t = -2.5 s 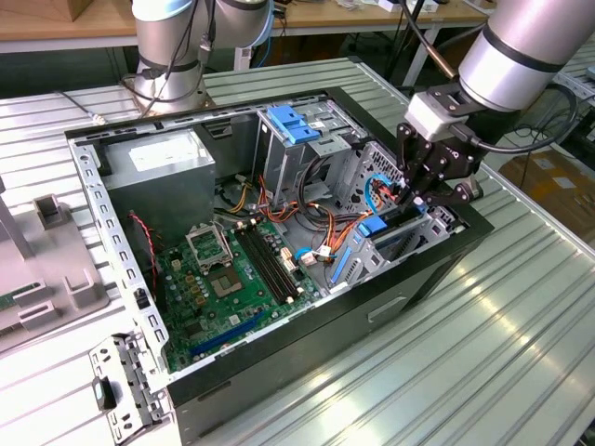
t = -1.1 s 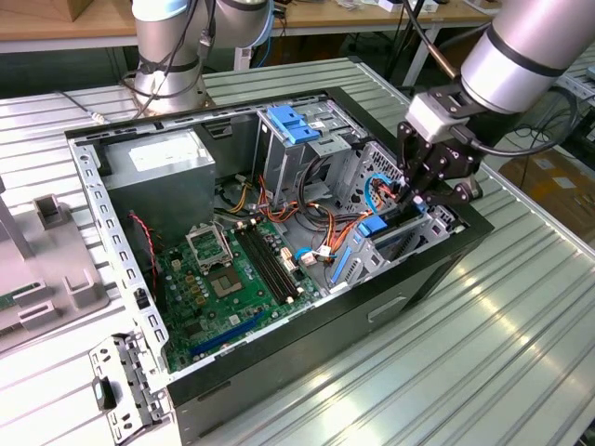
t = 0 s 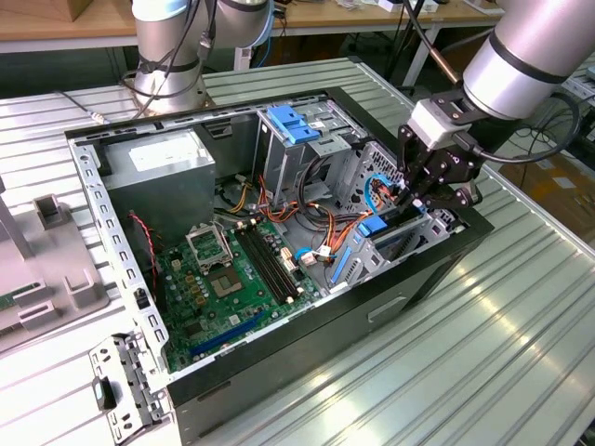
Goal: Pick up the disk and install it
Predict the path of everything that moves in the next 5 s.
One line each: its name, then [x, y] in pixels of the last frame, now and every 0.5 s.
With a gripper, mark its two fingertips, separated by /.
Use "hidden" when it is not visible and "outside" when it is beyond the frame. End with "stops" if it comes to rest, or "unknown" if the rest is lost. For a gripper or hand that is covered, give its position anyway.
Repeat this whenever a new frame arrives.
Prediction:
gripper: [404, 203]/[407, 207] [401, 199]/[410, 211] [403, 195]/[412, 207] [404, 187]/[413, 199] [406, 193]/[406, 193] [407, 194]/[407, 194] [407, 194]/[408, 195] [407, 198]/[408, 198] [406, 200]/[406, 201] [407, 199]/[407, 200] [411, 194]/[411, 194]

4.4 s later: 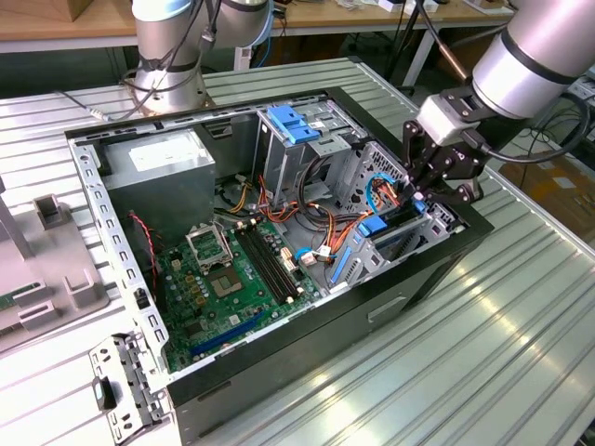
gripper: [406, 200]/[407, 200] [410, 195]/[410, 195] [417, 187]/[417, 188] [423, 179]/[424, 180] [427, 176]/[427, 176] [428, 175]/[428, 175] [428, 175]/[428, 175] [428, 175]/[428, 175] [425, 171]/[431, 179] [423, 167]/[434, 183] [418, 169]/[429, 185]

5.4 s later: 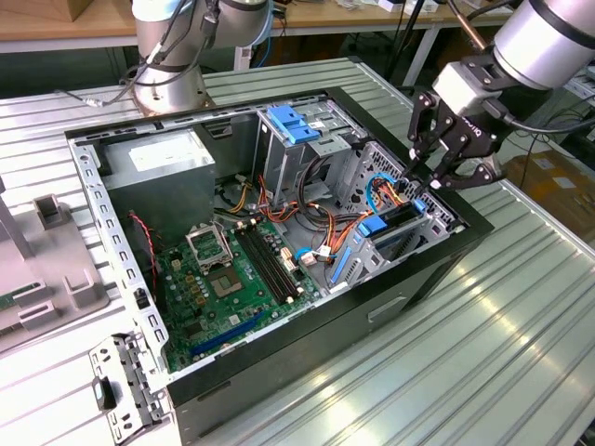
gripper: [410, 172]/[421, 188] [402, 176]/[414, 192] [400, 177]/[411, 194] [400, 181]/[411, 197] [402, 186]/[414, 201] [406, 192]/[419, 207] [404, 196]/[417, 211] [403, 197]/[416, 212] [406, 201]/[412, 208] [408, 203]/[411, 206] [405, 200]/[407, 204]

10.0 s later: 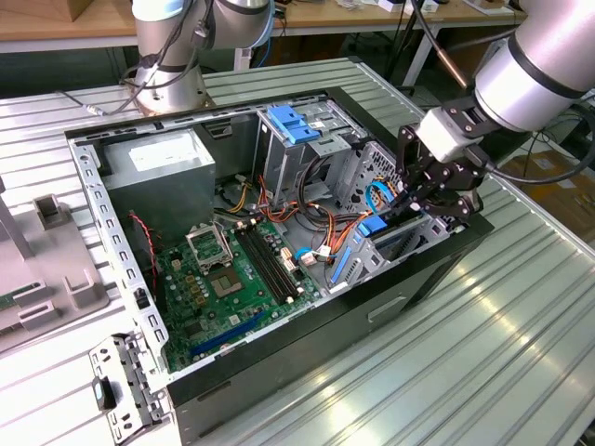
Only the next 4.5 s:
gripper: [399, 204]/[402, 208] [398, 203]/[401, 207] [397, 205]/[399, 209] [397, 206]/[399, 209] [394, 201]/[402, 214] [393, 197]/[404, 213] [392, 191]/[403, 208] [392, 190]/[402, 206] [396, 197]/[396, 197] [401, 198]/[401, 199]

